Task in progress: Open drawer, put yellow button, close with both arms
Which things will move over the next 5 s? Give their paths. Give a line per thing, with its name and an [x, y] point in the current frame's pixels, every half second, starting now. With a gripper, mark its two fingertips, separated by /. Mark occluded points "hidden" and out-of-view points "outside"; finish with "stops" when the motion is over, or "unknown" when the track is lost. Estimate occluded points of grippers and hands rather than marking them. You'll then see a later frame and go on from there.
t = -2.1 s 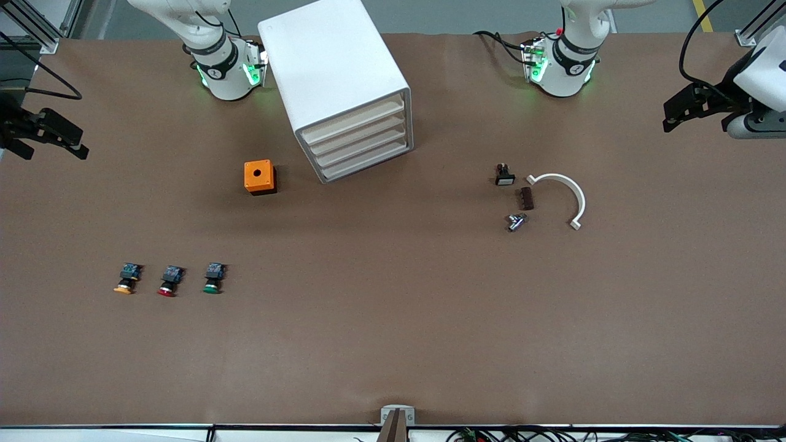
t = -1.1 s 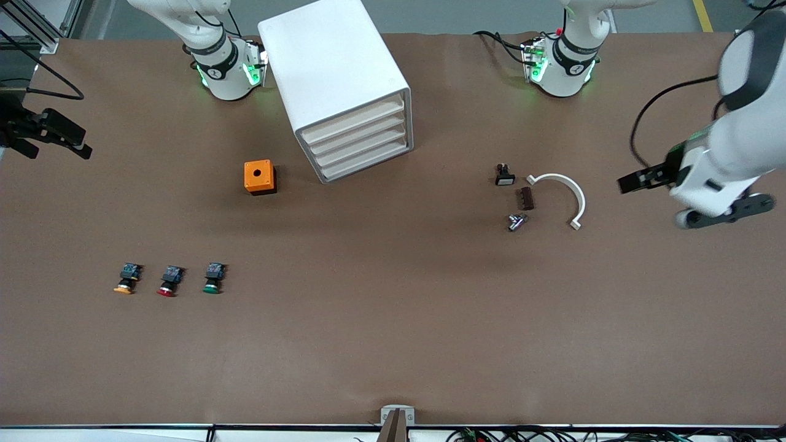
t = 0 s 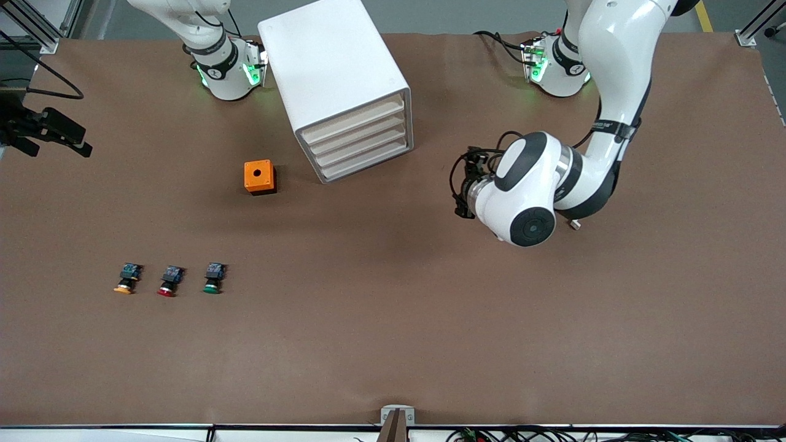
yellow push button: [128, 277] [128, 277] [128, 277] [128, 277] [128, 277] [128, 277] [128, 277] [128, 277] [134, 276] [144, 261] [198, 221]
white drawer: [339, 83] [339, 83] [339, 83] [339, 83] [351, 111] [361, 134] stops
robot's left gripper: [456, 194]/[463, 158] [413, 161]/[409, 138] [382, 134]/[378, 119] [366, 115]/[364, 105] [376, 130]/[375, 127] [389, 165]/[388, 158] [409, 202]/[400, 176] [465, 239]/[455, 206] [511, 252]/[510, 211] [542, 257]/[551, 215] [549, 225]/[574, 191]
robot's right gripper: [40, 152]/[89, 153] [37, 152]/[86, 153] [33, 154]/[82, 156] [48, 192]/[96, 194] [72, 249]/[112, 252] [109, 268]/[142, 272] [118, 270]/[149, 275] [120, 271]/[148, 272] [126, 271]/[140, 272] [137, 252]/[151, 256] [194, 204]/[209, 213]

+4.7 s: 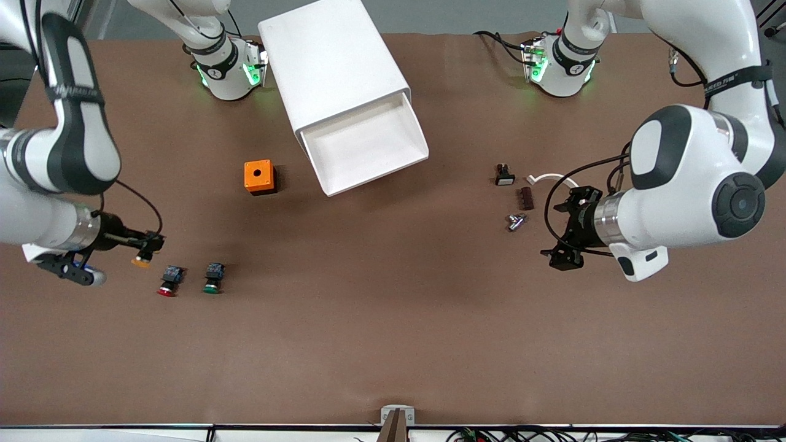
yellow push button: [146, 253] [223, 206] [290, 171] [348, 144] [359, 153] [363, 159] [358, 147] [351, 134] [344, 119] stops
white drawer: [362, 139] [362, 139] [362, 139] [362, 139] [362, 139] [361, 136] [354, 119] [346, 101] [339, 83] stops
robot's left gripper: [545, 252]/[557, 211] [547, 217]/[578, 188] [517, 201]/[556, 184] [462, 208]/[499, 198] [434, 208]/[470, 198] [416, 206]/[449, 194] [395, 190]/[427, 175] [371, 154]/[401, 137] [363, 139]/[392, 121] [405, 189]/[434, 167] [533, 233]/[565, 208]
robot's right gripper: [146, 237]/[161, 243] [225, 190]/[239, 201] [314, 149]/[326, 162] [354, 129]/[363, 143] [365, 143]/[373, 156] [362, 143]/[375, 163] [312, 149]/[341, 175] [172, 186]/[213, 200] [72, 182]/[119, 185] [55, 175]/[103, 178] [62, 179]/[111, 179]

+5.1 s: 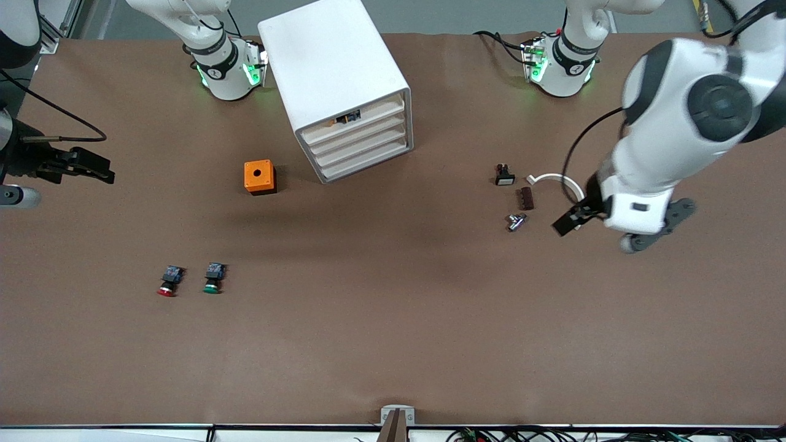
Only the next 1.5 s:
robot's left gripper: [556, 231]/[589, 206] [650, 191]/[696, 177] [657, 141]/[708, 136] [654, 133]/[705, 129]
robot's right gripper: [63, 179]/[112, 179] [72, 167]/[122, 165] [50, 162]/[100, 162] [55, 157]/[104, 156]

